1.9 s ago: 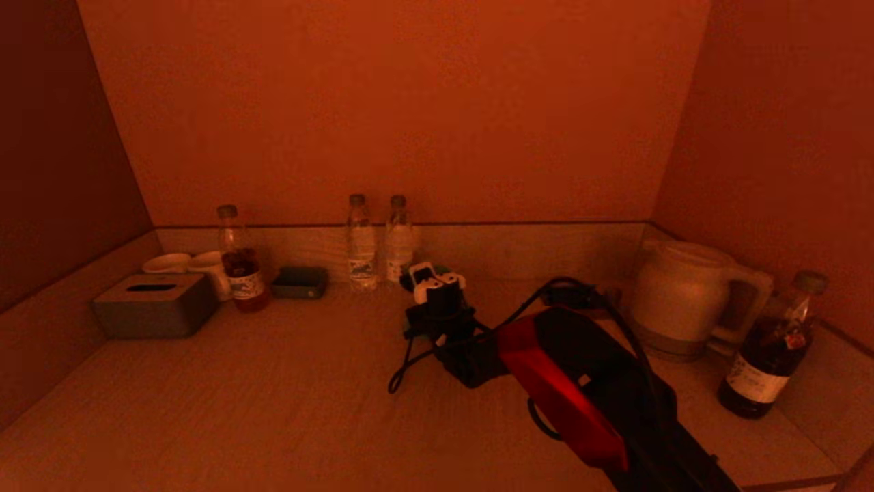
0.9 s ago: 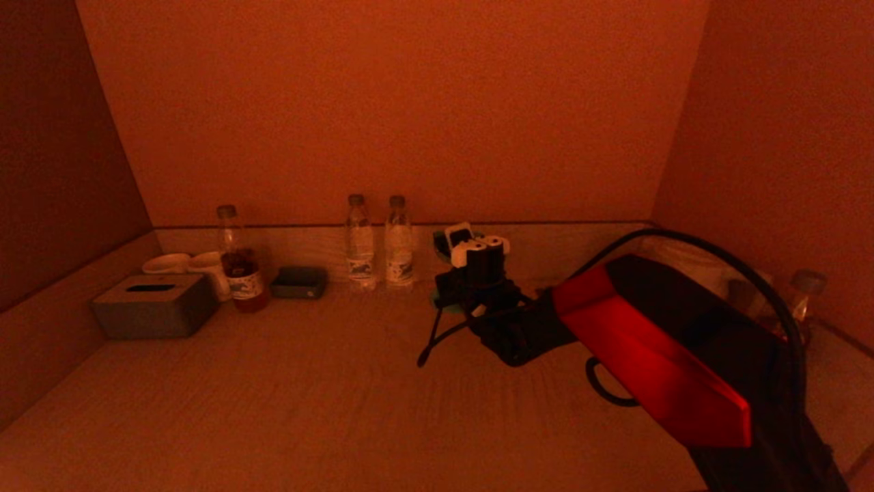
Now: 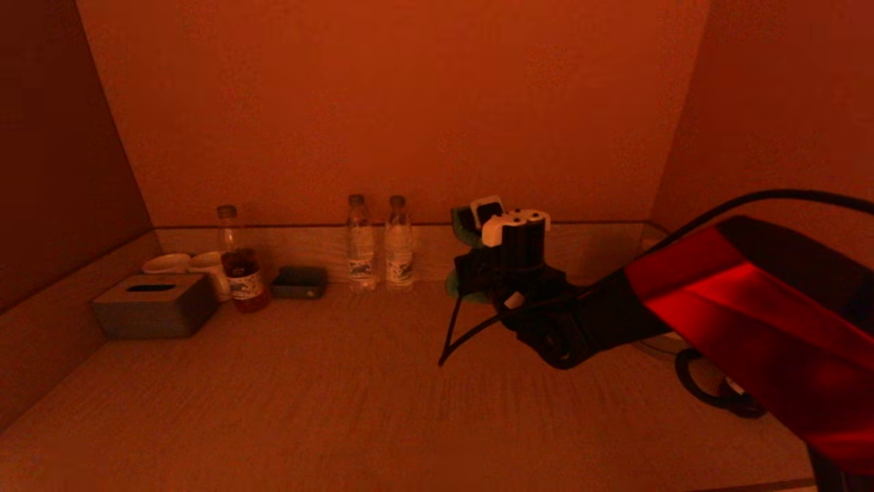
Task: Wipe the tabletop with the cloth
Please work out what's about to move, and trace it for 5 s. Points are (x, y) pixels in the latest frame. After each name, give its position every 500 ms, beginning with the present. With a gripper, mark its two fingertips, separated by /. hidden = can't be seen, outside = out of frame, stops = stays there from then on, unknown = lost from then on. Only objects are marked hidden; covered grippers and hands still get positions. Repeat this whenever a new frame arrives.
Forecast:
green cloth: (477, 257) (476, 267) (472, 279) (476, 293) (480, 304) (489, 323) (501, 337) (511, 335) (531, 329) (546, 328) (561, 327)
robot's right gripper: (476, 241)/(480, 240) (474, 250)/(477, 250) (470, 264)/(473, 263) (474, 278)/(477, 277) (478, 290)/(481, 289) (480, 297)/(483, 296) (494, 321)/(498, 320) (507, 321)/(511, 320) (528, 315)/(532, 314) (545, 316)/(549, 316) (561, 315)/(565, 314)

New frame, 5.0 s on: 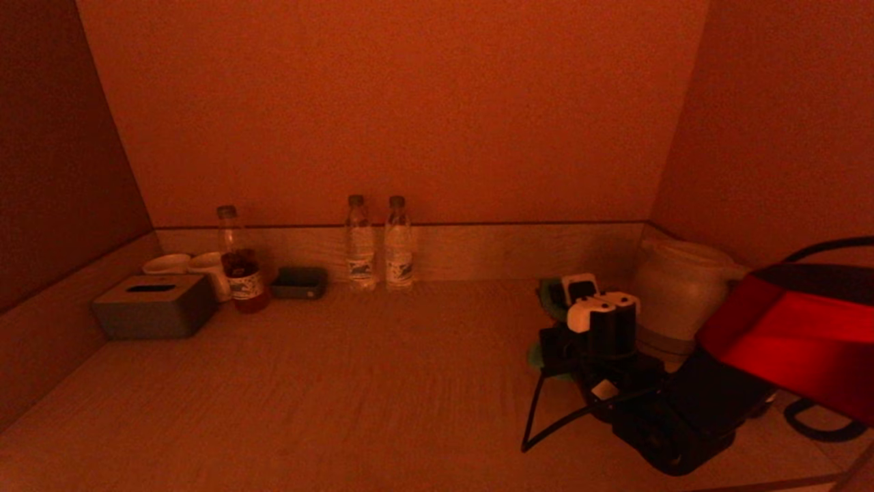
green cloth: (561, 327) (566, 324) (566, 324) (566, 324) (552, 313) (532, 301) (514, 292) (494, 284) (475, 282) (458, 288) (447, 295)
robot's right gripper: (561, 315)/(565, 314) (567, 312)/(571, 312) (565, 312)/(569, 312) (567, 313)/(570, 313) (555, 301)/(559, 301) (530, 286)/(533, 285) (516, 279)/(520, 279) (505, 279)/(508, 278) (463, 267)/(466, 266) (458, 282)/(461, 282) (449, 283)/(452, 283)

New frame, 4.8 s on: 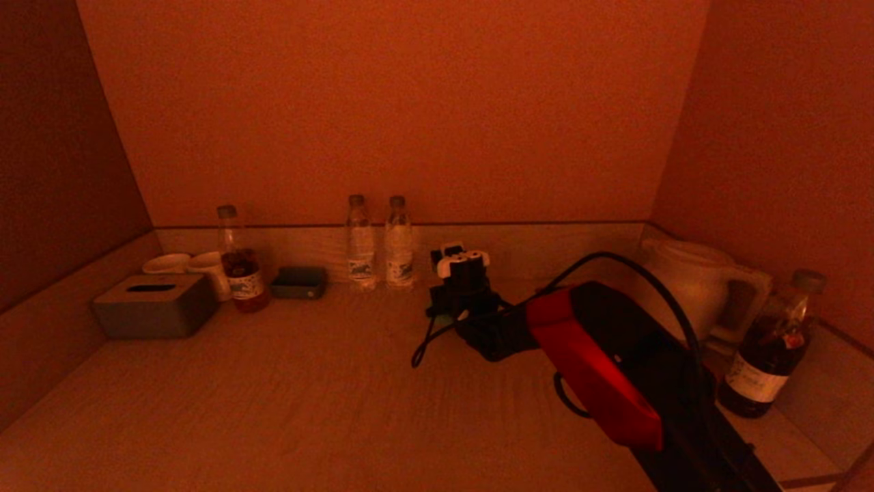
green cloth: (448, 292) (446, 298) (444, 304) (442, 309) (442, 311) (441, 312) (427, 319) (389, 327) (356, 323) (359, 295) (397, 272)
robot's right gripper: (450, 274)/(453, 274) (448, 288)/(451, 287) (444, 302)/(447, 301) (444, 309)/(447, 308) (445, 316)/(447, 316) (441, 320)/(443, 319) (423, 319)/(425, 318) (403, 319)/(406, 317) (364, 311)/(366, 309) (343, 280)/(347, 278) (386, 258)/(390, 256)

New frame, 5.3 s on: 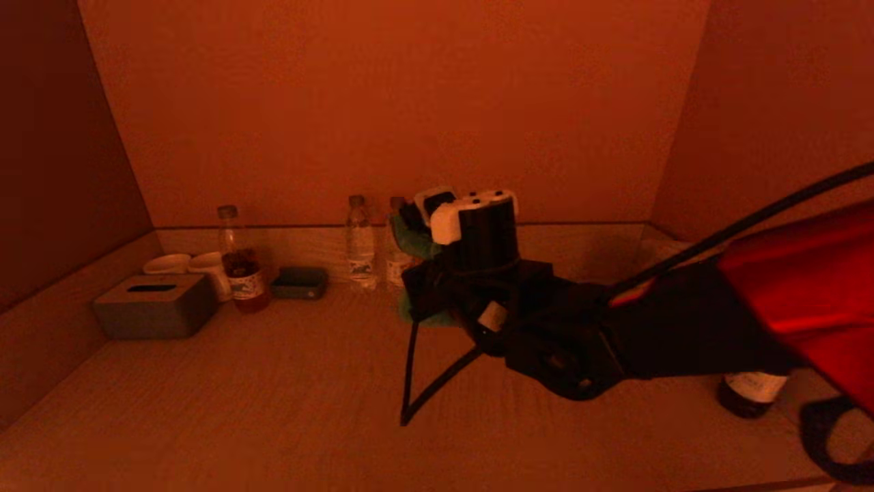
green cloth: (430, 268) (535, 276) (601, 307) (621, 319) (636, 343) (651, 367) (661, 376) (671, 382) (672, 389) stops
robot's right gripper: (423, 253)/(427, 252) (524, 258)/(528, 257) (597, 290)/(601, 290) (612, 301)/(616, 301) (626, 324)/(631, 324) (648, 341)/(652, 342) (663, 346)/(667, 347) (672, 354)/(677, 355) (671, 360)/(675, 361) stops

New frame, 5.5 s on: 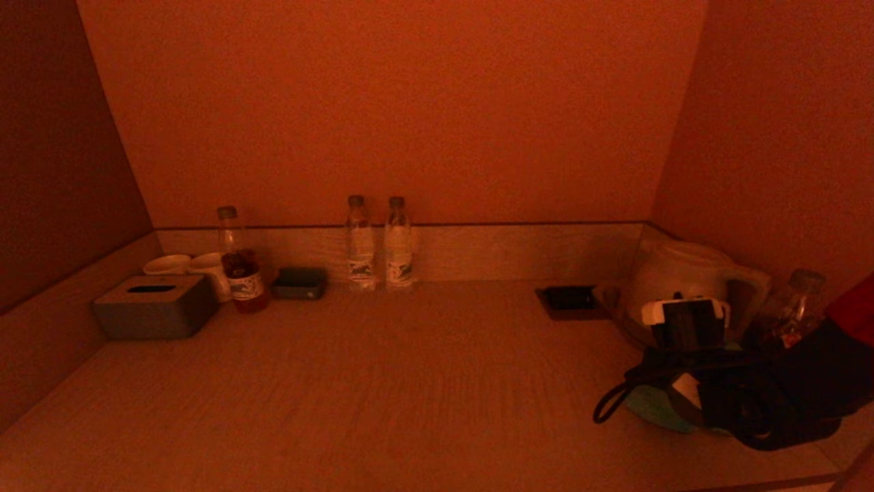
robot's right gripper: (661, 357)/(683, 363) (645, 355)/(699, 371) (637, 353)/(705, 373) (623, 333)/(698, 353) (609, 306)/(692, 319) (611, 304)/(704, 304) (628, 308)/(729, 299) (668, 318)/(777, 303) (699, 323)/(814, 308) (748, 341)/(871, 328) (795, 341)/outside

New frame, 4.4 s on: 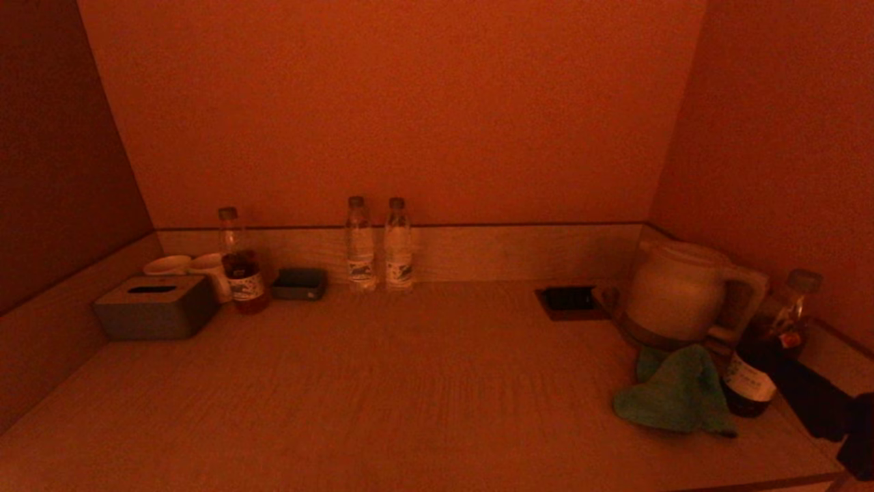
robot's right gripper: (740, 337)/(861, 323) (786, 342)/outside (838, 344)/outside outside outside outside outside outside outside outside outside

